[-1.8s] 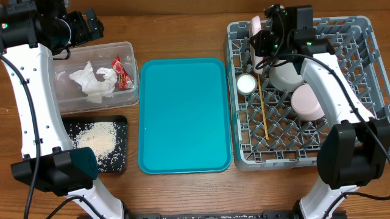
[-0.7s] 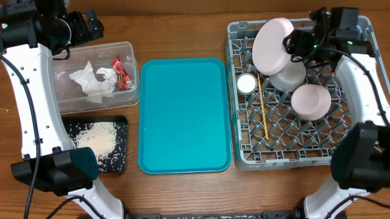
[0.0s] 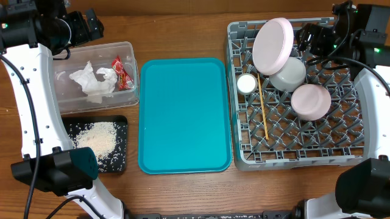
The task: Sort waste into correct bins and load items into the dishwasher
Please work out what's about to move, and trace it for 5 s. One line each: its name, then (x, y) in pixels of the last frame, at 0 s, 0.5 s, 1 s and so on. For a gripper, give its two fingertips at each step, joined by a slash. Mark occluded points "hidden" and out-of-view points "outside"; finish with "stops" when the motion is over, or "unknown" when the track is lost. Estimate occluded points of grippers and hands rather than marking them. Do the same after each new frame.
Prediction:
robot's right gripper: (296, 35)/(325, 41) (296, 35)/(325, 41) (297, 34)/(326, 41) (320, 24)/(361, 24) (311, 104)/(358, 88) (296, 143)/(333, 127) (278, 127)/(308, 114) (284, 119)/(310, 118) (277, 124)/(308, 121) (274, 126)/(308, 120) (273, 127)/(307, 119)

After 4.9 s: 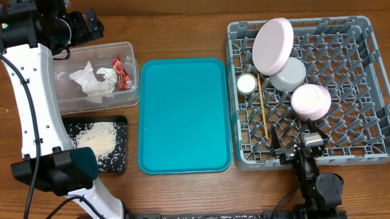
robot's left gripper: (73, 39)/(103, 27) (73, 39)/(103, 27) (76, 38)/(106, 27) (88, 25)/(130, 23) (94, 66)/(136, 68) (113, 132)/(148, 133) (116, 112)/(150, 118) (112, 122)/(144, 125) (106, 129)/(138, 128) stops

